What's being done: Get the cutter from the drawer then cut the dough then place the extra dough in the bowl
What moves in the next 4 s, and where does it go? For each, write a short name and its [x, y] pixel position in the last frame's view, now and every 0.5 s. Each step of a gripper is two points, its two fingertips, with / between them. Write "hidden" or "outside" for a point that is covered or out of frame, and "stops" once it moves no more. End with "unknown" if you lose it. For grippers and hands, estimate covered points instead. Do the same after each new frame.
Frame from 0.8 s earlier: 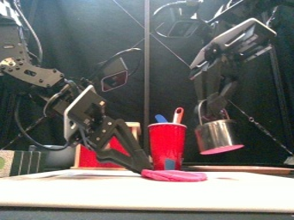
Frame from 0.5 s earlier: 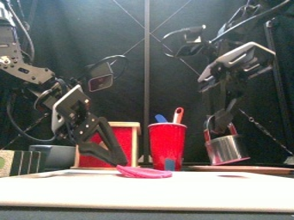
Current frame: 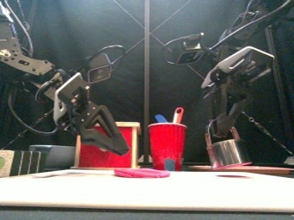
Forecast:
pink dough ring: [142, 173] [142, 173] [142, 173] [138, 164] [131, 145] [123, 125] [108, 118] [81, 128] [60, 136]
round metal cutter with handle: [228, 148] [228, 151] [227, 154] stops
robot's left gripper: [108, 140]/[110, 135] [114, 137]/[116, 133] [116, 155]/[117, 153] [116, 161]/[114, 161] [114, 162]/[112, 162] [119, 105]/[117, 101] [80, 84]/[80, 81] [57, 104]/[58, 101] [57, 118]/[59, 114]
robot's right gripper: [226, 121]/[215, 126] [214, 104]/[200, 114] [209, 108]/[197, 118] [208, 108]/[196, 119] [208, 109]/[196, 119] [204, 111]/[195, 121] [199, 111]/[190, 120] [197, 112]/[189, 121] [196, 112]/[188, 121]

